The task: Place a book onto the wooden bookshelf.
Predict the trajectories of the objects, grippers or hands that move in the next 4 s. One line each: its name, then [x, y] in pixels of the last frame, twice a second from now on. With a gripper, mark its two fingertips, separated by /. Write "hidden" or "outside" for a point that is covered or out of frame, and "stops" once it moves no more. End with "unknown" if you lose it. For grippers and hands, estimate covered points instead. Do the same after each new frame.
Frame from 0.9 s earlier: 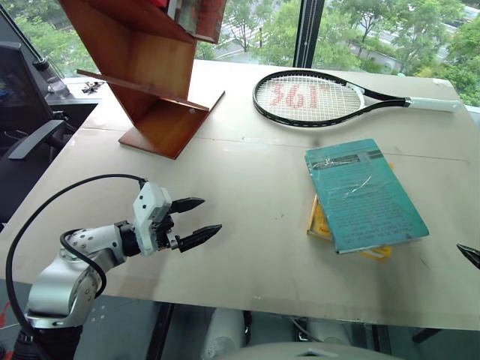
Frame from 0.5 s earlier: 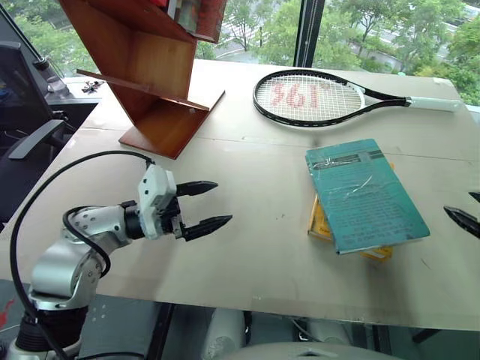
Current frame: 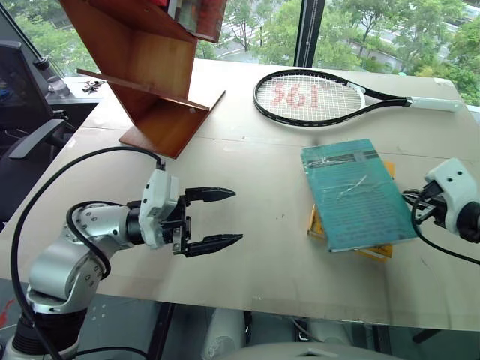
teal book: [355, 195] [329, 196] [329, 196] [329, 196] [289, 127] [190, 71] [134, 68] [133, 76] [132, 77]
left gripper: [235, 193]/[243, 236] [233, 195]/[248, 220] [271, 193]/[281, 201] [310, 192]/[313, 181] [264, 146]/[267, 139] [185, 89]/[186, 80] [155, 75]/[157, 64] [138, 86]/[130, 57] [221, 138]/[223, 150]
right gripper: [393, 197]/[403, 191] [374, 200]/[388, 188] [382, 230]/[405, 206] [390, 259]/[422, 223] [376, 239]/[404, 201] [363, 218]/[388, 177] [356, 191]/[386, 147] [347, 181]/[379, 133] [349, 180]/[377, 133]

